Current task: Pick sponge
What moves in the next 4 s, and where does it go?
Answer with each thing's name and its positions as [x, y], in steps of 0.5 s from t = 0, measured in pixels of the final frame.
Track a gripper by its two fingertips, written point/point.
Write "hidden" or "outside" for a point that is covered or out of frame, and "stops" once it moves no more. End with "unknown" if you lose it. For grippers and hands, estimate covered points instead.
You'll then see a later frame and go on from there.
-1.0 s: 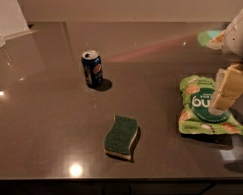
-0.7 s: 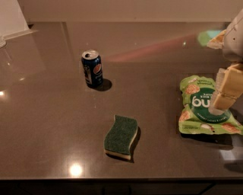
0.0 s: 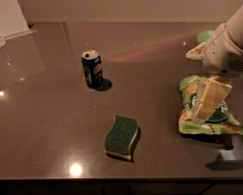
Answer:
green and yellow sponge: [121, 137] [121, 137] [121, 137] [121, 137] [121, 137] [120, 135] [118, 134] [117, 122] [116, 110]
robot gripper: [186, 56]/[196, 121] [164, 70]/[176, 133] [146, 80]/[157, 141] [136, 87]/[147, 146] [128, 92]/[142, 152] [123, 102]/[135, 148] [119, 112]/[128, 144] [119, 101]/[127, 131] [120, 91]/[126, 118]

